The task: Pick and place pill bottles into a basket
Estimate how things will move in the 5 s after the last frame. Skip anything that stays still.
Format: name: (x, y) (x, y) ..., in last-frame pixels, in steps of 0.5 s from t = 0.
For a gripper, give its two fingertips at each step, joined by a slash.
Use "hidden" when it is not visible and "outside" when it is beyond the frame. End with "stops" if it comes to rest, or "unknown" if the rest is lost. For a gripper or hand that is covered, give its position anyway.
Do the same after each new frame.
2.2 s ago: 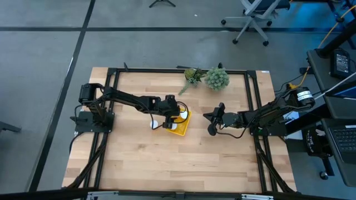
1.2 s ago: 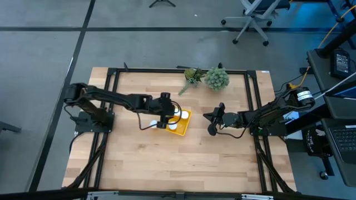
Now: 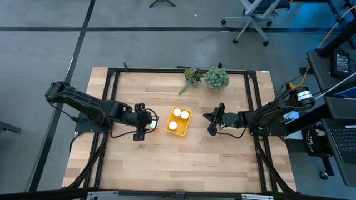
robot's left gripper: (149, 120)/(149, 129) (149, 122)/(150, 131) (152, 121)/(154, 129) (152, 124)/(153, 132) (154, 124)/(156, 132) (157, 123)/(159, 131) (159, 122)/(161, 130) (160, 124)/(161, 130) (160, 125)/(161, 131) (160, 124)/(160, 131) (159, 120)/(159, 127)

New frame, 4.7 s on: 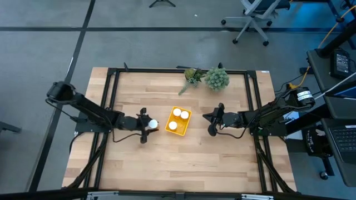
orange pill bottle with white cap: (155, 126) (154, 122) (161, 122) (170, 120) stops
robot's left gripper: (159, 123)/(159, 129) (158, 119)/(159, 126) (166, 119)/(165, 126) (175, 117)/(174, 124) stops
robot's right gripper: (203, 116)/(203, 116) (197, 115)/(197, 113) (188, 119)/(188, 113) (179, 125)/(180, 115) (173, 128)/(173, 116) (172, 125)/(173, 113) (172, 125)/(173, 113) (169, 126)/(170, 114) stops

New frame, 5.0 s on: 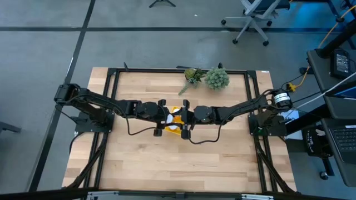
orange pill bottle with white cap: (171, 119) (172, 119) (173, 119) (175, 119) (177, 118) (180, 123) stops
robot's left gripper: (175, 117)/(174, 124) (174, 117)/(173, 124) (175, 116)/(174, 126) (171, 116)/(170, 125) (163, 112)/(162, 122) stops
robot's right gripper: (170, 123)/(170, 116) (170, 123)/(171, 115) (172, 123)/(172, 115) (172, 122)/(173, 115) (177, 122)/(177, 114) (181, 127)/(182, 120) stops

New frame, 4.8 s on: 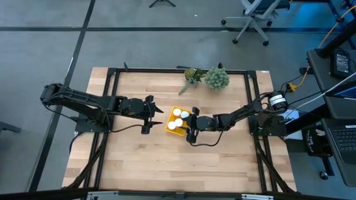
robot's left gripper: (163, 112)/(162, 122) (163, 112)/(162, 122) (163, 112)/(163, 122) (163, 112)/(163, 122) (163, 112)/(163, 122) (163, 115)/(162, 121) (157, 114)/(157, 114) (144, 105)/(144, 105) (140, 104)/(140, 104) stops
robot's right gripper: (179, 127)/(181, 121) (180, 127)/(182, 121) (180, 127)/(182, 119) (181, 128)/(183, 118) (183, 124)/(185, 114) (188, 121)/(188, 119) (193, 121)/(193, 120) (204, 111)/(204, 110) (212, 110)/(212, 110) (213, 112)/(213, 112) (214, 111)/(214, 111)

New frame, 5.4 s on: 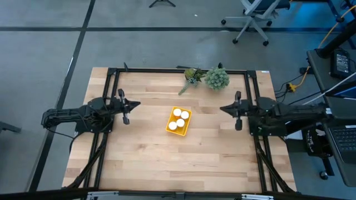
robot's right gripper: (220, 109)/(220, 109) (221, 111)/(221, 111) (220, 112)/(220, 112) (220, 114)/(220, 113) (220, 114)/(220, 113) (220, 114)/(220, 113) (224, 115)/(224, 115) (225, 121)/(225, 120) stops

